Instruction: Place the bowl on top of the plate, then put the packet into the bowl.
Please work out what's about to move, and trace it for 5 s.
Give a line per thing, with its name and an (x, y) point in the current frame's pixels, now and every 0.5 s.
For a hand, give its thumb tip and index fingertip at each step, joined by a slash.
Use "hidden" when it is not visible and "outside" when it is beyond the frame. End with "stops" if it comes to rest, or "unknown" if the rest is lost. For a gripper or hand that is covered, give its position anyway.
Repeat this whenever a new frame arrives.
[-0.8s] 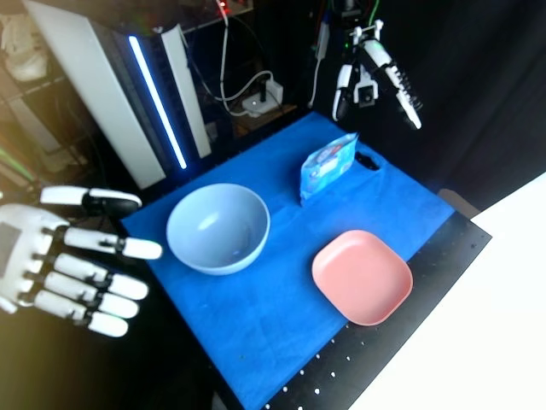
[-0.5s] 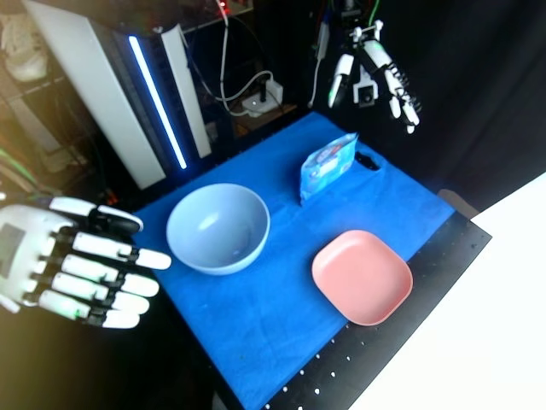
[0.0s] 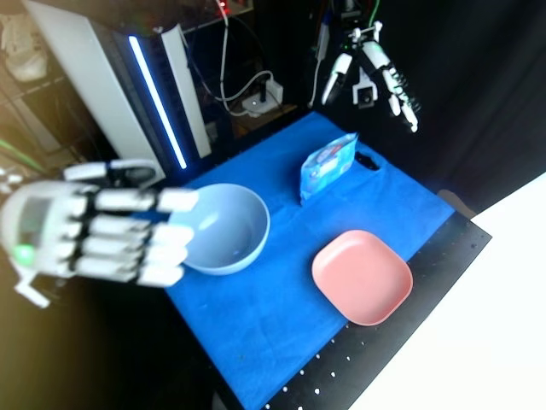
light blue bowl: (218, 229) (218, 229) (219, 229) (237, 229) (239, 236) (240, 244) (270, 243) (318, 237) (343, 247) (368, 257) (382, 264)
left robot hand: (154, 172)/(196, 199) (176, 173)/(245, 180) (198, 208)/(251, 214) (207, 220)/(241, 222) (210, 222)/(240, 223) (212, 223)/(238, 223) (240, 220)/(265, 220) (286, 214)/(311, 214) (308, 223)/(331, 223) (330, 232)/(352, 233) (340, 231)/(368, 235)
right robot hand: (324, 103)/(414, 131) (326, 104)/(409, 133) (326, 104)/(410, 133) (325, 106)/(409, 135) (326, 107)/(407, 136) (326, 107)/(405, 137) (326, 107)/(406, 137) (325, 107)/(408, 137) (324, 108)/(408, 138) stops

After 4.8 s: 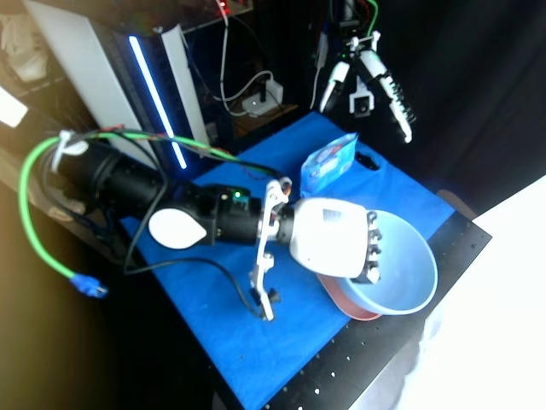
light blue bowl: (383, 262) (381, 267) (379, 271) stops
blue wipes packet: (328, 167) (328, 167) (328, 167) (330, 165) (334, 159) (338, 152) (360, 163) (386, 177) (391, 208) (395, 240) (399, 272)
left robot hand: (343, 237)/(364, 238) (335, 221)/(375, 230) (327, 205)/(385, 221) (311, 191)/(379, 212) (282, 181)/(347, 203) (252, 170)/(314, 194) (231, 171)/(283, 198) (212, 173)/(252, 206) (207, 181)/(244, 216) (203, 188)/(237, 225) (199, 195)/(229, 235)
right robot hand: (322, 111)/(409, 141) (322, 111)/(409, 141) (322, 112)/(409, 142) (325, 114)/(398, 145) (331, 118)/(370, 154) (337, 123)/(342, 162) (359, 133)/(362, 177) (384, 145)/(393, 193) (366, 143)/(400, 183) (347, 141)/(406, 173) (329, 138)/(412, 163)

